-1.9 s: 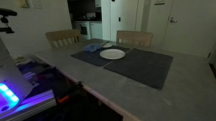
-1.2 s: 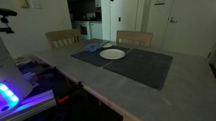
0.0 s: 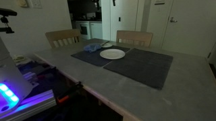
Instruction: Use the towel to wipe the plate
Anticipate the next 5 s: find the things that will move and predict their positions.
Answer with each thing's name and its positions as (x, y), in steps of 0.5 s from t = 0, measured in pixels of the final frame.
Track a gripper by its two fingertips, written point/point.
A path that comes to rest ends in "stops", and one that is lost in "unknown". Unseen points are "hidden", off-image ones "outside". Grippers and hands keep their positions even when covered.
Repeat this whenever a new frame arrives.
gripper: (114, 6)/(100, 10) (111, 13)/(99, 15) (107, 19)/(96, 20) (103, 25)/(93, 25) (102, 29)/(92, 29) (101, 30)/(92, 30) (99, 35)/(90, 35) (97, 42)/(89, 41) (96, 45)/(88, 44) (96, 47)/(88, 45) (96, 48)/(88, 46)

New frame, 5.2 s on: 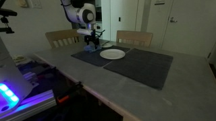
blue towel: (92, 48) (92, 47) (94, 45) (96, 43) (101, 40) (107, 37) (111, 38) (111, 40) (115, 46) (114, 49) (113, 51)
gripper: (96, 48)/(89, 47) (94, 49)/(91, 48) (94, 48)/(93, 48) (96, 45)/(95, 45) (102, 41)/(101, 41) (108, 38)/(107, 38) (113, 39)/(112, 39) (112, 41)/(111, 41) (116, 48)/(115, 48) (117, 55)/(116, 55) (117, 55)/(116, 55)

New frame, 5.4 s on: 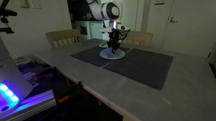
blue towel: (112, 53) (110, 51) (114, 51) (119, 51) (117, 53) (110, 53) (109, 51) (114, 52) (119, 52) (116, 53) (110, 50)
gripper: (113, 55)/(112, 54) (111, 53)/(110, 53) (115, 52)/(114, 51) (121, 53)/(120, 52) (118, 54)/(117, 54) (111, 55)/(110, 55) (109, 54)/(108, 54) (116, 51)/(116, 51) (122, 53)/(121, 52) (117, 55)/(116, 55) (111, 52)/(110, 52)

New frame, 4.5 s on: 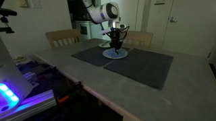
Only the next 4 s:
blue towel: (115, 53) (110, 50) (109, 44) (102, 42) (96, 45) (95, 46) stops
gripper: (117, 55)/(116, 55) (111, 52)/(110, 52) (111, 46)/(109, 46) (104, 43)/(103, 43) (97, 46)/(96, 46) (96, 48)/(95, 48) (96, 48)/(95, 48) (97, 48)/(93, 47) (99, 44)/(92, 42)

